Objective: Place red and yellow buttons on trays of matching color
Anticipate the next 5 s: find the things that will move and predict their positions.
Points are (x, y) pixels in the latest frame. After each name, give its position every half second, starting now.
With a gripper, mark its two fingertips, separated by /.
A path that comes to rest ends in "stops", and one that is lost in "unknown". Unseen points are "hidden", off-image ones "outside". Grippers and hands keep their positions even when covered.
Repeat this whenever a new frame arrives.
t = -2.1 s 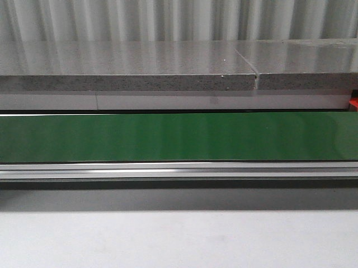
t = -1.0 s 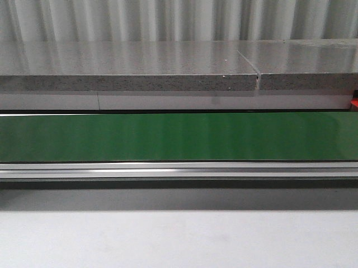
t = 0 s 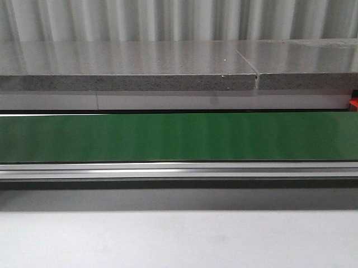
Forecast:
yellow push button: hidden hidden hidden hidden hidden (2, 126) (8, 118) (22, 117) (40, 117) (59, 116) (77, 116)

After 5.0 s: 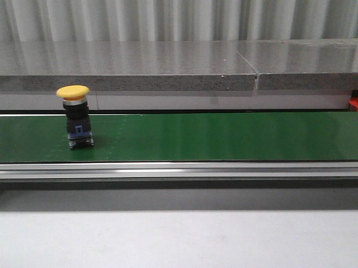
yellow push button: (77, 116) (94, 116) (112, 116) (131, 116) (149, 116) (165, 116) (182, 116) (200, 116) (217, 115) (236, 115) (255, 115)
red push button: hidden hidden hidden hidden hidden hidden hidden (2, 130) (4, 124) (12, 118) (28, 118)

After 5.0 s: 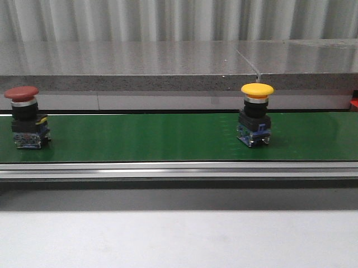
yellow push button: (255, 115) (273, 115) (291, 114) (309, 114) (326, 114) (333, 97) hidden hidden hidden hidden hidden
red push button: (28, 118) (46, 118) (63, 117) (81, 117) (98, 117) (117, 117) (135, 117) (154, 117) (173, 116) (193, 116) (213, 116)
robot's right gripper: outside outside outside (314, 65)/(353, 68) (316, 100)/(337, 99) (321, 83)/(345, 83) outside outside stops

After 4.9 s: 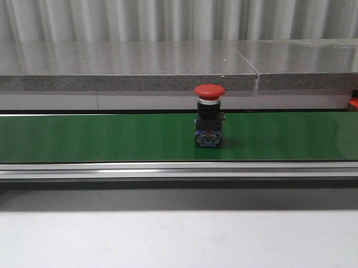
red push button: (209, 116) (227, 116) (243, 116) (263, 115) (280, 115) (296, 114) (317, 104) hidden hidden hidden hidden
robot's right gripper: outside outside outside outside (341, 74)/outside (284, 99)/(317, 96) (291, 93)/(312, 91) outside outside outside outside

